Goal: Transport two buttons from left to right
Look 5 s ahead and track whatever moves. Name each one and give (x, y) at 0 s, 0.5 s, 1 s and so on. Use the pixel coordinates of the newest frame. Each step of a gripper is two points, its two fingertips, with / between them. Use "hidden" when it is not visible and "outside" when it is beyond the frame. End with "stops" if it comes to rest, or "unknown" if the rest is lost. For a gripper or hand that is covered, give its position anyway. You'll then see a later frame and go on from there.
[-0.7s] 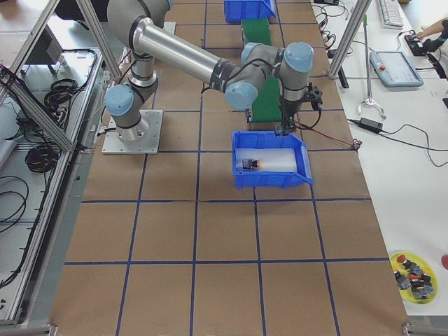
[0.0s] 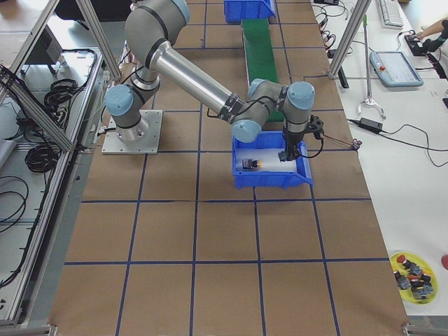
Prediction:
red-capped push button: (288, 156) (282, 159) (277, 162) stops
robot's right gripper: (287, 156)/(289, 165) (279, 159)/(281, 167) (276, 157)/(278, 166) (277, 148)/(281, 166) (281, 130)/(285, 149) (282, 93)/(289, 109) (264, 54)/(267, 69) (250, 41)/(252, 55) (241, 41)/(242, 55) stops

